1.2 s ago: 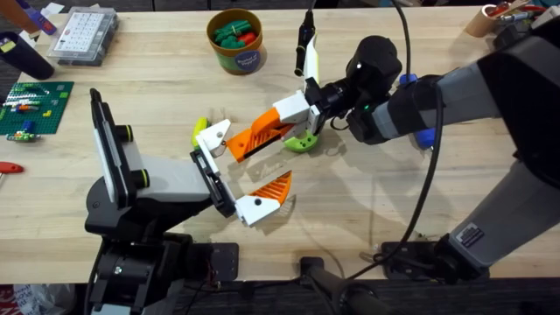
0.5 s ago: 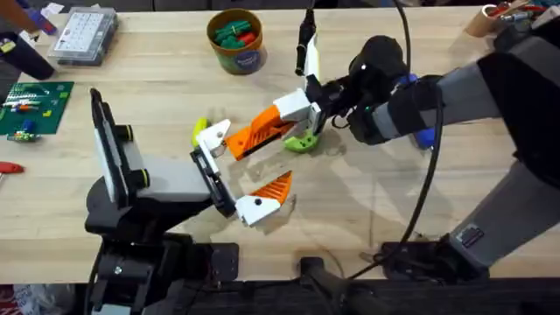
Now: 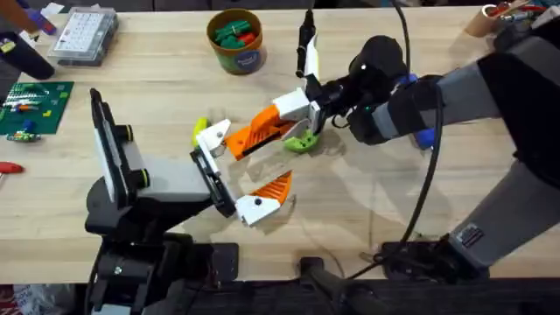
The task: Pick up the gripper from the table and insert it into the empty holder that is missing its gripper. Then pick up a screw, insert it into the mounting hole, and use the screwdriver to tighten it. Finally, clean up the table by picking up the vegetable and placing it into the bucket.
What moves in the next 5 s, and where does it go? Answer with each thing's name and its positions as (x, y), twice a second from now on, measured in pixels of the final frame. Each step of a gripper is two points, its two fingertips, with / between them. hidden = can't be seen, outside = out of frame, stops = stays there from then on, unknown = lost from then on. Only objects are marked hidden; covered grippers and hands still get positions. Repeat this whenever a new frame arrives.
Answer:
orange gripper finger: (251, 140) (250, 139) (249, 138) (247, 136) (244, 134) (238, 134) (236, 133) (235, 132) (234, 132) (236, 134) (238, 136)
robot's right gripper: (255, 130)/(255, 130) (255, 129)/(255, 129) (254, 128)/(254, 128) (253, 126)/(253, 126) (249, 124)/(249, 124) (239, 126)/(239, 126) (237, 124)/(237, 124) (233, 125)/(233, 125) (232, 125)/(232, 125) (232, 125)/(232, 125) (219, 115)/(233, 143)

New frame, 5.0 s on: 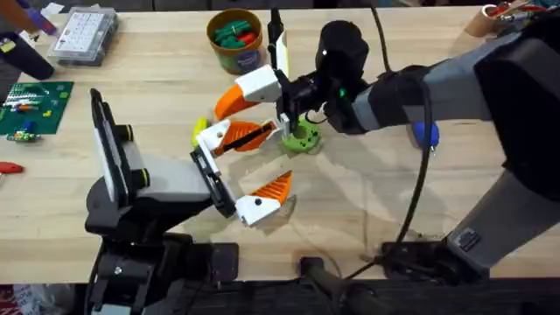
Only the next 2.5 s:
robot's right gripper: (219, 115)/(233, 143) (219, 116)/(234, 146) (247, 85)/(254, 115) (262, 34)/(267, 60) (294, 39)/(315, 58) (337, 96)/(372, 83)

